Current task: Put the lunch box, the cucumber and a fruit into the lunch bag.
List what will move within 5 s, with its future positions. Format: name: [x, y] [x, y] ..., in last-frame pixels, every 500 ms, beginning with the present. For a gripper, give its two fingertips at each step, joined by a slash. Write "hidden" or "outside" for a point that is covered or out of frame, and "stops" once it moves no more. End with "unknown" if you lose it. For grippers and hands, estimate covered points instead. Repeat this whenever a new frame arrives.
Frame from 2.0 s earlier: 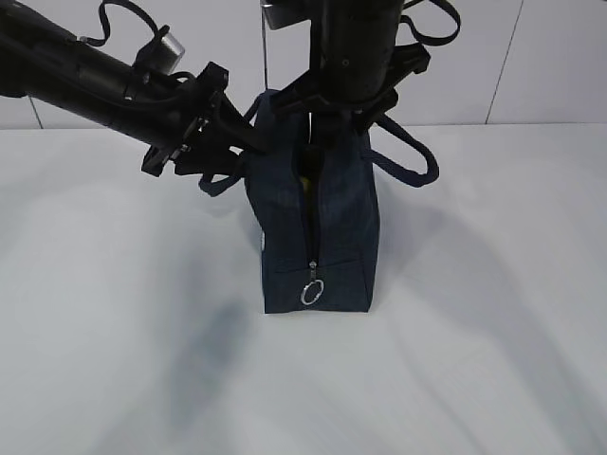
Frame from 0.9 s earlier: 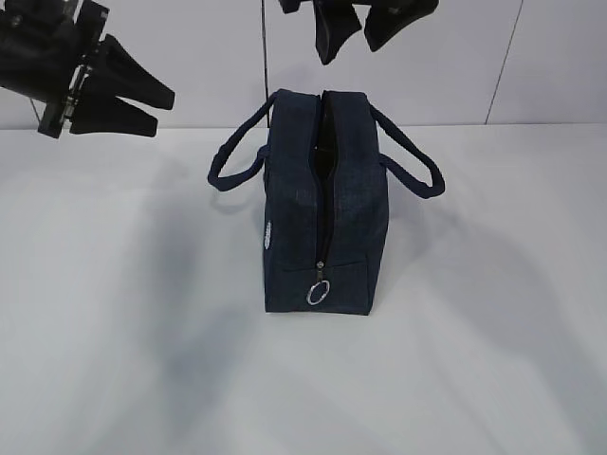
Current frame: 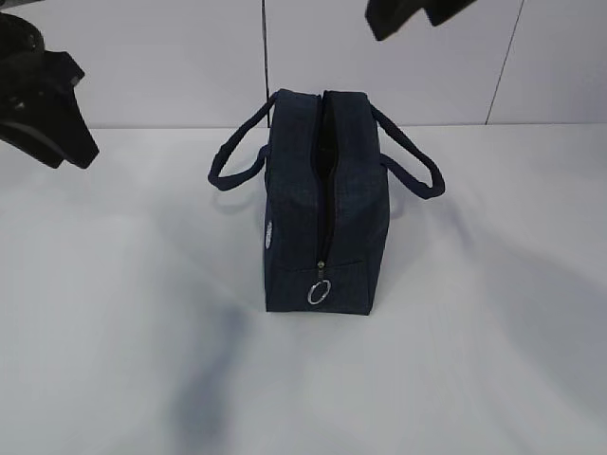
robot's left gripper: [65, 159]/[88, 159] [60, 130]/[83, 130] [52, 130]/[76, 132] [12, 118]/[37, 120] stops
robot's right gripper: [389, 27]/[436, 16] [474, 114]/[519, 95] [421, 156]/[462, 137] [388, 262]/[421, 238] [339, 301]/[369, 278] [317, 316]/[346, 295] [312, 304]/[341, 286] [303, 300]/[332, 286] [296, 307]/[325, 294] [297, 297]/[326, 285] [302, 296]/[330, 286]

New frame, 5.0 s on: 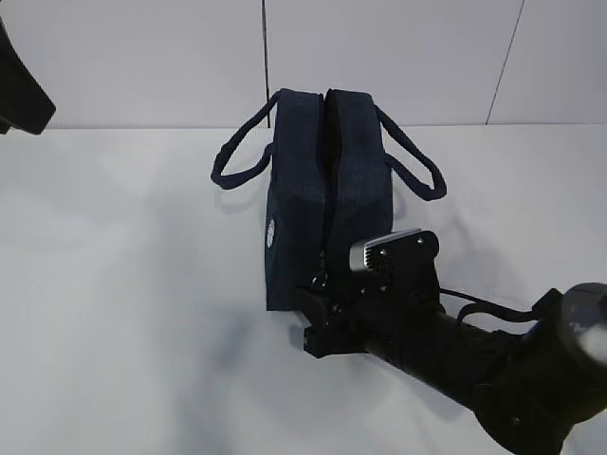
navy blue lunch bag: [328, 201] [331, 198] [331, 198] [332, 199] [332, 199] [336, 197] [344, 195] stops
robot's left gripper: [12, 120]/[38, 119] [11, 119]/[38, 119] [11, 119]/[38, 119] [12, 119]/[38, 118] [11, 119]/[37, 118] [6, 118]/[33, 118] [4, 115]/[31, 116] [4, 115]/[31, 115] [3, 115]/[30, 116] [4, 111]/[30, 112] [4, 109]/[30, 110]
robot's right gripper: [302, 296]/[330, 286] [307, 280]/[335, 272] [312, 278]/[335, 272] [318, 283]/[336, 279] [320, 283]/[335, 279] [330, 277]/[344, 274] [332, 275]/[352, 272] [333, 274]/[351, 272] [334, 275]/[351, 273] [338, 275]/[348, 273] [343, 274]/[344, 274]

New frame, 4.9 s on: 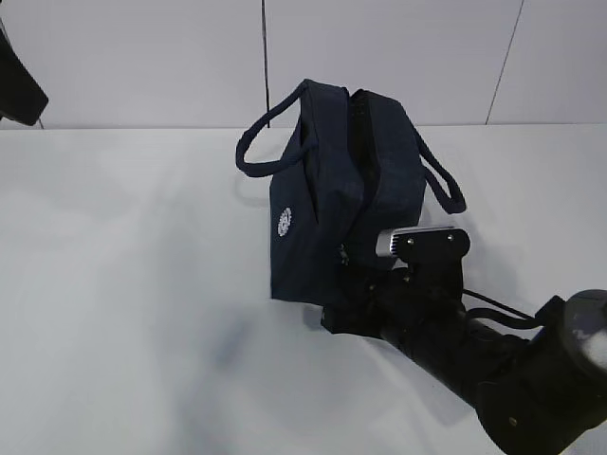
navy blue lunch bag: [342, 193] [341, 192] [338, 194] [331, 196] stops
robot's left gripper: [4, 109]/[31, 110] outside/[25, 109] outside/[19, 119] [9, 119]/[35, 119] [34, 210]/[64, 212] [98, 245]/[124, 251] [128, 246]/[151, 255] [161, 258]/[182, 267] [183, 259]/[204, 269] [183, 251]/[205, 262] [184, 249]/[206, 259]
robot's right gripper: [342, 274]/[345, 274] [343, 270]/[343, 270] [339, 261]/[339, 261] [337, 248]/[337, 248] [334, 244]/[334, 244] [334, 245]/[334, 245] [333, 229]/[333, 229] [333, 211]/[333, 211] [339, 246]/[339, 246] [331, 286]/[357, 277] [316, 293]/[347, 282]

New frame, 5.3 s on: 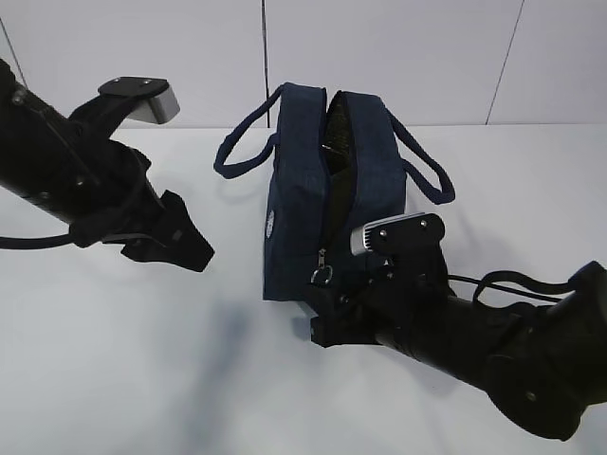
navy blue lunch bag: [330, 196] [331, 195] [332, 195] [333, 194] [334, 193] [337, 192] [342, 190] stops
robot's left gripper: [184, 248]/[206, 258] [185, 247]/[206, 257] [185, 246]/[207, 256] [185, 245]/[207, 255] [186, 247]/[205, 256] [184, 260]/[203, 270] [179, 271]/[199, 282] [206, 268]/[231, 286] [242, 241]/[268, 263] [260, 235]/[286, 258] [276, 232]/[302, 255]
robot's right gripper: [312, 295]/[342, 285] [291, 282]/[320, 273] [295, 282]/[324, 275] [303, 279]/[317, 276] [310, 276]/[310, 276] [312, 263]/[312, 263] [325, 263]/[325, 263] [332, 259]/[332, 259] [334, 252]/[334, 252] stops

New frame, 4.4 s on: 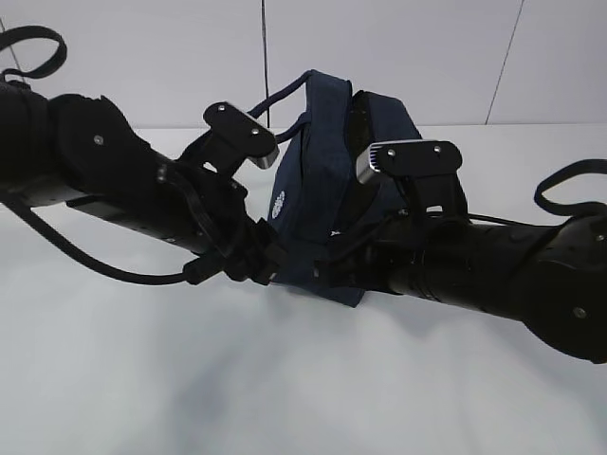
navy blue lunch bag: [344, 189] [346, 188] [347, 188] [348, 188] [342, 188] [337, 187] [334, 187] [329, 191] [331, 193] [337, 194] [339, 194]
robot's left gripper: [259, 235]/[285, 258] [274, 230]/[300, 253] [290, 242]/[293, 244] [293, 243]/[293, 243] [294, 245]/[294, 245] [294, 244]/[294, 245] [294, 242]/[294, 243] [279, 261]/[279, 261] [278, 257]/[278, 257] [292, 264]/[292, 264] [298, 268]/[298, 268]
robot's right gripper: [334, 248]/[334, 248] [334, 248]/[334, 248] [334, 248]/[334, 248] [333, 235]/[333, 235] [334, 215]/[334, 215] [335, 191]/[335, 191] [334, 160]/[334, 160] [340, 144]/[340, 144] [353, 101]/[353, 101] [359, 79]/[359, 79] [358, 75]/[358, 75]

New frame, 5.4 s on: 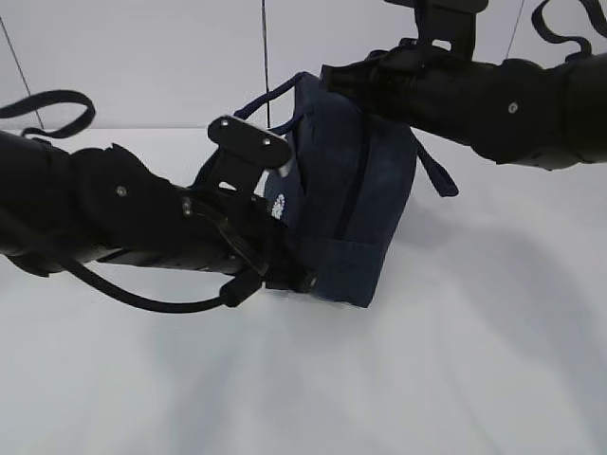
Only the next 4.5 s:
navy blue lunch bag: [341, 191] [338, 193] [336, 194] [334, 196] [334, 196] [335, 196] [338, 203] [329, 214] stops
robot's left gripper: [297, 248]/[301, 250] [280, 215]/[320, 234] [307, 156]/[349, 171] [320, 162]/[329, 165] [327, 168]/[328, 169] [334, 176]/[334, 176] [342, 187]/[342, 188] [317, 209]/[317, 209] [310, 207]/[322, 212] [281, 130]/[317, 129]
robot's right gripper: [356, 79]/[356, 79] [360, 81]/[360, 81] [358, 88]/[358, 88] [358, 87]/[358, 87] [363, 55]/[363, 55] [349, 49]/[349, 49] [353, 58]/[353, 58] [337, 82]/[337, 82] stops

